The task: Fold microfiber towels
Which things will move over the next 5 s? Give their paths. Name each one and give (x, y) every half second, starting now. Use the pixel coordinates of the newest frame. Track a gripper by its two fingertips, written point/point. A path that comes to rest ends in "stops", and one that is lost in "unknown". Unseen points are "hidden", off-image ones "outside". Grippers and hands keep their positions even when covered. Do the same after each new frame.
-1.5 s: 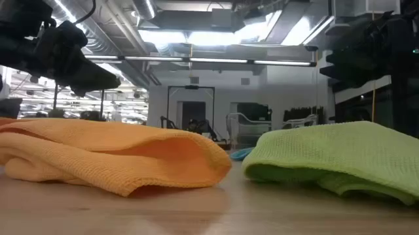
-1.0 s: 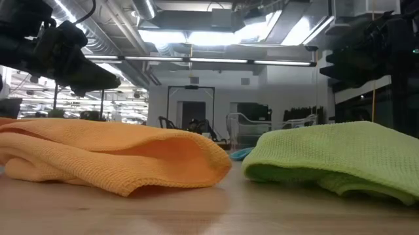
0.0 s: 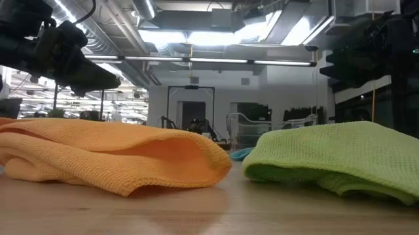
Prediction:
robot's left gripper: (118, 85)/(115, 79) (117, 85)/(115, 78) (117, 87)/(115, 77) (115, 93)/(113, 84) (116, 94)/(116, 86) (123, 62)/(122, 53) (126, 27)/(119, 10) (139, 41)/(134, 26) stops
robot's right gripper: (326, 59)/(320, 71) (328, 41)/(320, 56) (322, 42)/(316, 61) (322, 44)/(313, 64) (321, 35)/(312, 52) (329, 32)/(314, 50) (324, 31)/(314, 46) (295, 37)/(289, 50) (285, 89)/(283, 96) (222, 107)/(224, 109) (158, 133)/(163, 130)

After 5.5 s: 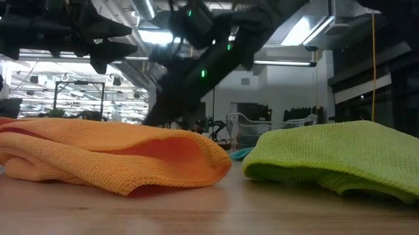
orange microfiber towel: (108, 155) (108, 155) (109, 155) (167, 125) (239, 87) (297, 70) (303, 124) (302, 137) stops
robot's right gripper: (141, 127)/(147, 125) (122, 89)/(124, 101) (105, 126)/(123, 131) (136, 156)/(139, 156) (242, 80)/(241, 80) (300, 52)/(300, 52) (310, 71)/(308, 70) (266, 52)/(266, 54) (205, 93)/(207, 96) (156, 129)/(161, 129) (142, 150)/(148, 145)

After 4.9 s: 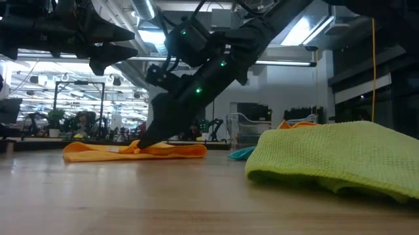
orange microfiber towel with white tag: (134, 151) (134, 151) (134, 151) (133, 151) (133, 151) (134, 151) (134, 151) (134, 151) (136, 149) (147, 139) (163, 138)
robot's left gripper: (138, 51)/(135, 36) (138, 51)/(135, 36) (138, 51)/(135, 36) (138, 52)/(135, 37) (137, 57)/(134, 43) (129, 86)/(127, 75) (129, 89)/(128, 79) (129, 89)/(128, 79) (129, 108)/(130, 105) (134, 110)/(136, 109) (134, 111)/(136, 109)
robot's right gripper: (141, 147)/(147, 143) (147, 149)/(152, 145) (143, 147)/(147, 144) (143, 156)/(148, 153) (143, 154)/(147, 152) (146, 154)/(148, 153) (140, 151)/(148, 150) (145, 150)/(150, 149) (146, 148)/(147, 148) (158, 114)/(158, 114) (186, 85)/(186, 85)

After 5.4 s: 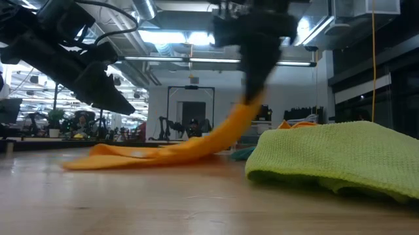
orange microfiber towel with white tag: (183, 146) (202, 148) (221, 150) (221, 150) (221, 150) (221, 149) (215, 120) (209, 83) (198, 71) (188, 66) (179, 61)
robot's left gripper: (131, 113)/(134, 111) (167, 109)/(173, 114) (176, 141)/(174, 154) (188, 140)/(183, 154) (194, 140)/(189, 153) (192, 150)/(191, 151) (176, 93)/(176, 93) (148, 17)/(148, 17) (140, 8)/(140, 8) outside outside
robot's right gripper: (252, 105)/(252, 105) (302, 110)/(302, 110) (302, 110)/(301, 110) (301, 110)/(300, 110) (301, 110)/(300, 110) (301, 110)/(300, 110) (257, 88)/(257, 88) (227, 22)/(226, 22) outside outside outside

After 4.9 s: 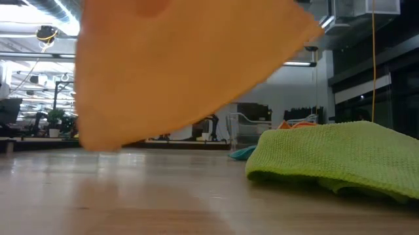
orange microfiber towel with white tag: (177, 57) (189, 70) (165, 73) (131, 78) (155, 108) (145, 133) (151, 128) (155, 130) (157, 138) (156, 146) (156, 150)
robot's left gripper: outside outside outside outside outside (55, 75)/(55, 75) (78, 75)/(78, 75) (92, 89)/(92, 89) (71, 130)/(71, 130) (75, 134)/(75, 134) (70, 135)/(69, 137)
robot's right gripper: outside outside outside outside (187, 10)/(186, 10) (193, 81)/(192, 81) (197, 78)/(196, 78) (221, 88)/(221, 88) (241, 107)/(241, 107) (244, 124)/(242, 125) (253, 117)/(242, 122)

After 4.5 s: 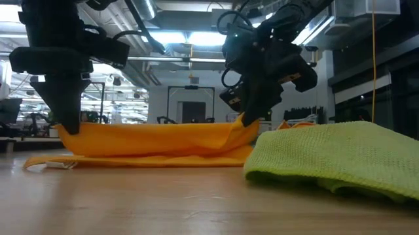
robot's left gripper: (75, 134)/(75, 134) (70, 135)/(69, 137) (74, 135)/(73, 137) (79, 134)/(79, 136) (82, 135)/(82, 136) (82, 134)/(83, 136) (82, 134)/(83, 136) (82, 134)/(83, 136) (82, 134)/(83, 136) (91, 132)/(87, 133) (76, 142)/(71, 145)
robot's right gripper: (244, 124)/(242, 125) (253, 117)/(242, 122) (261, 131)/(248, 132) (257, 152)/(244, 149) (259, 158)/(249, 154) (258, 167)/(249, 163) (258, 166)/(252, 163) (258, 159)/(253, 157) stops

